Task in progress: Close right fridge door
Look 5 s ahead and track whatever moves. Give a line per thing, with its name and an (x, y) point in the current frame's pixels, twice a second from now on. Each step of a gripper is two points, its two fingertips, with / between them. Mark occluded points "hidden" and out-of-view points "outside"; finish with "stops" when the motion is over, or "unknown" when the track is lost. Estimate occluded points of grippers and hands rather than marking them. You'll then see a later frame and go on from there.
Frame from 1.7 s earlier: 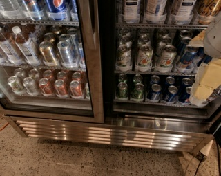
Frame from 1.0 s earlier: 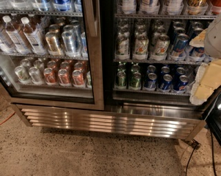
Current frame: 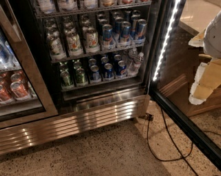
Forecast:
steel-framed glass fridge door: (192, 74) (167, 63) (124, 57) (83, 57) (64, 59) (73, 63) (65, 70) (67, 74) stops
robot gripper with yellow fingers: (193, 103)/(189, 43) (193, 103)/(189, 43) (194, 103)/(189, 43) (194, 103)/(189, 43) (194, 103)/(189, 44) (194, 103)/(190, 44) (194, 103)/(190, 44) (191, 103)/(187, 43) (186, 103)/(182, 44) (173, 90)/(170, 40) (160, 77)/(157, 36)

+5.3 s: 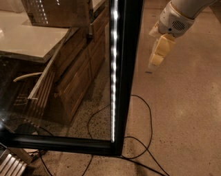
steel-framed glass fridge door: (67, 74) (67, 75) (67, 75) (71, 75) (82, 76) (93, 77) (117, 75) (120, 71) (147, 72) (114, 73) (106, 67)
robot gripper with yellow fingers: (151, 68)/(149, 34) (143, 70)/(141, 39) (136, 73)/(132, 44) (130, 73)/(127, 48) (128, 69)/(127, 48) (127, 66)/(128, 49) (127, 64)/(128, 49) (128, 64)/(129, 49) (127, 65)/(128, 49) (128, 64)/(129, 49) (131, 65)/(131, 49)

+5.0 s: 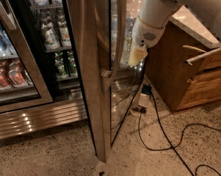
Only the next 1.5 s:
steel-framed glass fridge door: (106, 67) (121, 62) (116, 64) (112, 64)

